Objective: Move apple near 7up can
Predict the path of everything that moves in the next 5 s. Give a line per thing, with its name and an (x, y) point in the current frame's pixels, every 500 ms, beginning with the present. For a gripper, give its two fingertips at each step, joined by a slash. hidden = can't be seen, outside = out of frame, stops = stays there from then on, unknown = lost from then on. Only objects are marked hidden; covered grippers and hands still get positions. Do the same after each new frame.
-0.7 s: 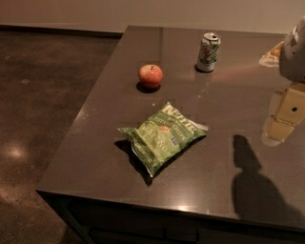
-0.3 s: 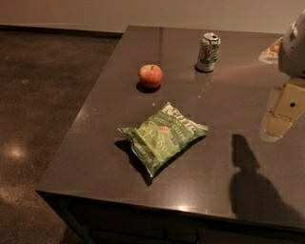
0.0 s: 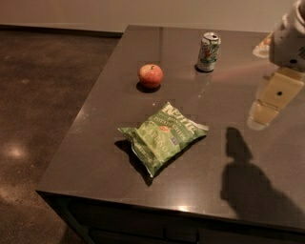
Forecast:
red apple: (151, 76) (151, 76) (151, 76) (151, 76) (151, 76) (151, 76) (151, 76) (151, 76) (152, 76) (158, 74) (175, 71)
robot gripper: (255, 126)/(254, 53) (224, 108)/(237, 50) (200, 97)/(220, 49) (178, 91)/(199, 48) (154, 86)/(174, 48) (146, 87)/(165, 51) (139, 89)/(156, 53) (143, 87)/(156, 58) (147, 85)/(156, 64) (155, 83)/(161, 66) (170, 79)/(178, 63)

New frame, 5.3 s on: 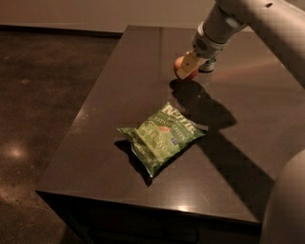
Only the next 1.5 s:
red apple: (186, 68) (195, 70) (204, 71) (210, 72)
robot gripper: (181, 76)/(189, 61) (189, 78)/(197, 62) (198, 79)/(206, 64) (204, 80)/(212, 65)

